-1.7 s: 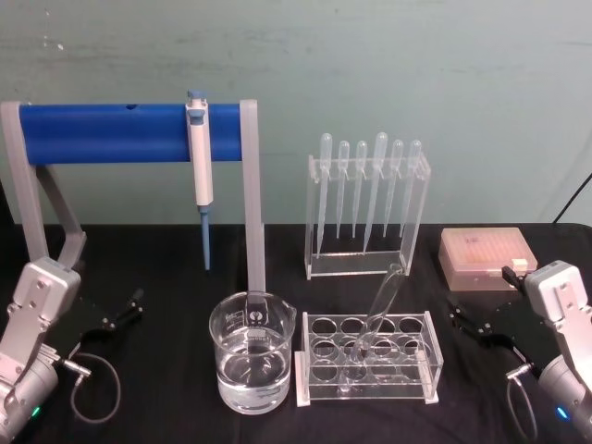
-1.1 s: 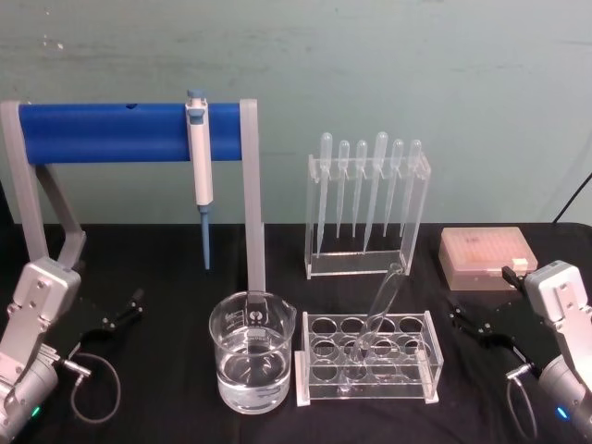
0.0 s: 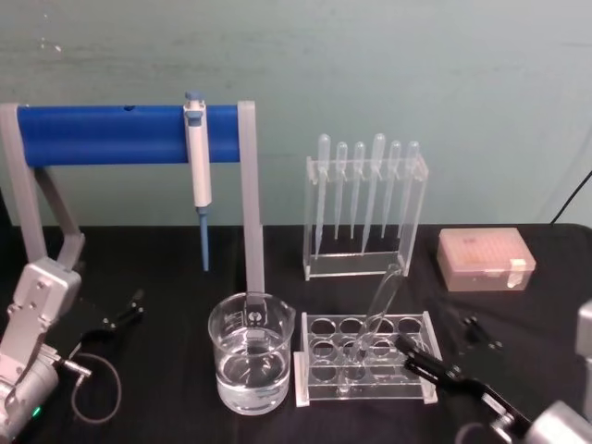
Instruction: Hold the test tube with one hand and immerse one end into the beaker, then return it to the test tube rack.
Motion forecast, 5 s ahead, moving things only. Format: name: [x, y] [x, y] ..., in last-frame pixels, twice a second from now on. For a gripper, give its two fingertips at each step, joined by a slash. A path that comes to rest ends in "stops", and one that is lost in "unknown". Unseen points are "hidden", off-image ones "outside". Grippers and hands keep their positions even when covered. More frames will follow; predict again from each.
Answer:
glass test tube: [370, 328] [370, 328] [370, 328] [372, 317] [368, 287] [361, 269] [359, 268] [359, 268] [360, 268] [354, 261] [307, 246]
robot's right gripper: [400, 340]/[444, 315] [351, 304]/[392, 286] [356, 293]/[380, 283] [373, 282]/[384, 277] [357, 252]/[369, 244] [344, 234]/[355, 225] [345, 234]/[355, 225] [345, 234]/[356, 225] [345, 234]/[356, 225] [342, 228]/[354, 219] [289, 208]/[300, 197]

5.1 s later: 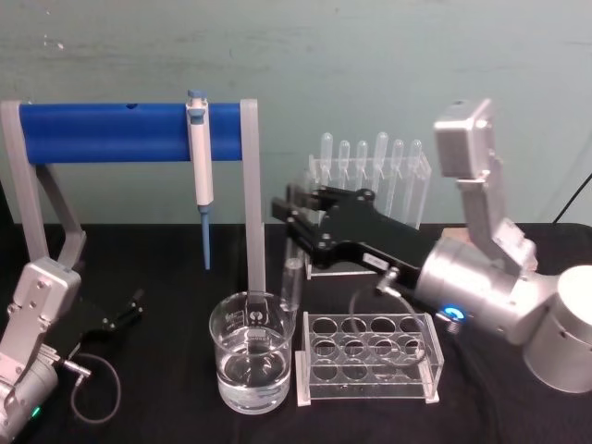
glass test tube: [296, 242] [276, 264] [256, 286] [254, 307] [254, 315] stops
robot's right gripper: [276, 207]/[287, 196] [238, 225]/[248, 214] [237, 255]/[247, 244] [233, 281]/[243, 269] [234, 290]/[243, 279] stops

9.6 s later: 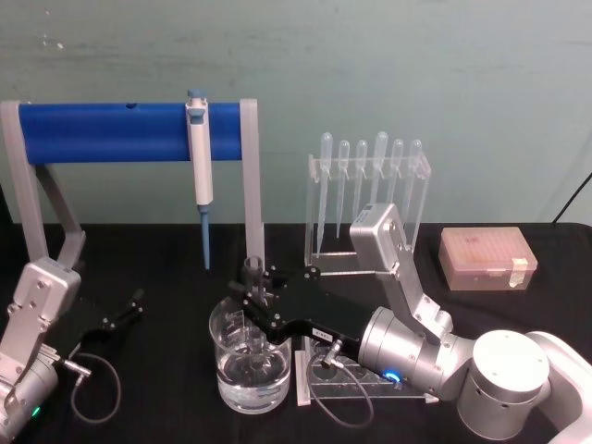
glass test tube: [254, 314] [254, 314] [254, 314] [254, 304] [253, 286] [253, 259] [302, 223] [363, 240] [366, 264] [364, 281] [364, 290]
robot's right gripper: [235, 289]/[244, 277] [235, 289]/[244, 277] [235, 289]/[244, 277] [235, 289]/[244, 277] [235, 284]/[245, 273] [230, 228]/[240, 215] [282, 190]/[293, 179] [345, 206]/[356, 195] [349, 232]/[361, 222] [347, 248]/[358, 238] [348, 259]/[359, 249]

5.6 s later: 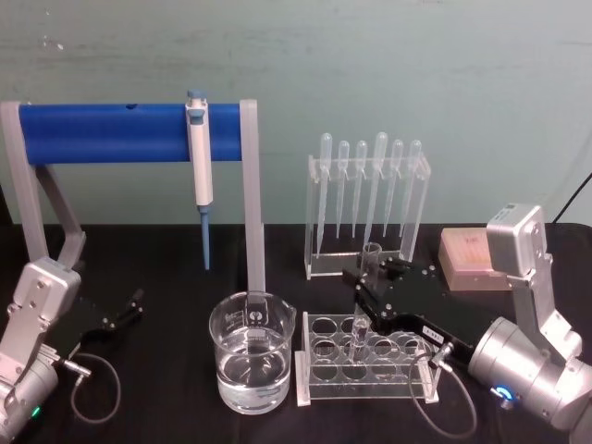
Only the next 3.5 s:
glass test tube: [364, 303] [363, 314] [361, 326] [347, 329] stops
robot's right gripper: [348, 273]/[359, 264] [348, 283]/[358, 274] [345, 298]/[356, 288] [330, 309]/[357, 282] [366, 296]/[415, 252] [459, 262]/[519, 239] [450, 291]/[507, 266] [447, 291]/[504, 265]

